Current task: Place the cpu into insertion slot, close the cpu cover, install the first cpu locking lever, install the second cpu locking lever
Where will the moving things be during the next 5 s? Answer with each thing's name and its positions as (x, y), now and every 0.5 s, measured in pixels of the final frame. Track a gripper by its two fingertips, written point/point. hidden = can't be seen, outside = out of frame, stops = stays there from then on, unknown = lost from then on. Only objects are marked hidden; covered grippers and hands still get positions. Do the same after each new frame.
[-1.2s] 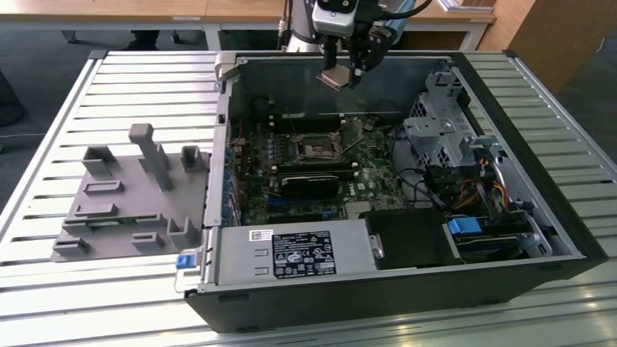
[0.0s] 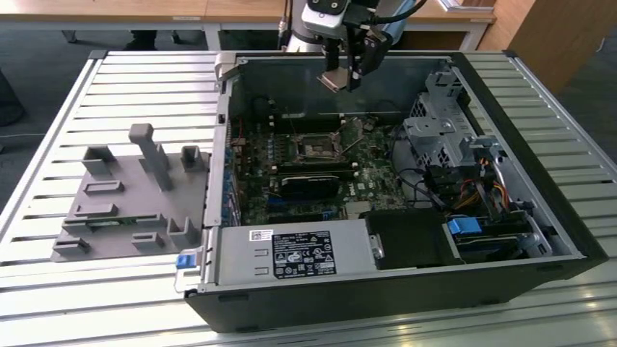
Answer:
silver CPU chip: (335, 80) (335, 82) (335, 83) (335, 85) (335, 86) (334, 88) (333, 91) (333, 93) (332, 95) (332, 97) (330, 100)
gripper: (350, 93)/(332, 77) (349, 94)/(332, 78) (349, 95)/(333, 79) (349, 97)/(333, 80) (348, 99)/(333, 83) (347, 103)/(333, 86) (345, 106)/(333, 89) (344, 109)/(333, 91) (343, 111)/(334, 93) (342, 113)/(334, 94) (340, 115)/(334, 96)

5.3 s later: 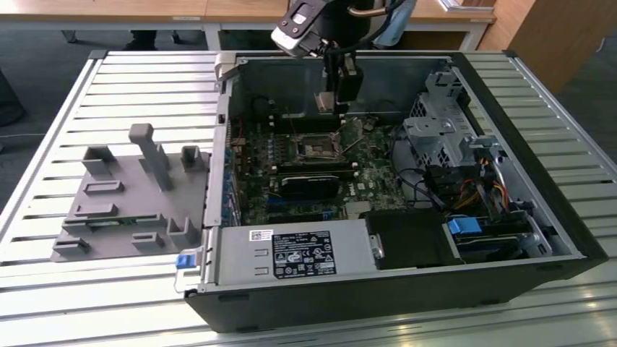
silver CPU chip: (329, 102) (328, 105) (326, 109) (325, 113) (324, 116) (323, 119) (322, 122) (321, 125) (319, 129) (317, 132) (317, 135)
gripper: (339, 116)/(332, 98) (338, 120)/(332, 102) (337, 124)/(331, 106) (336, 128)/(330, 109) (334, 130)/(329, 112) (333, 134)/(328, 116) (332, 137)/(327, 119) (330, 140)/(325, 122) (328, 144)/(323, 126) (326, 146)/(322, 129) (325, 149)/(321, 131)

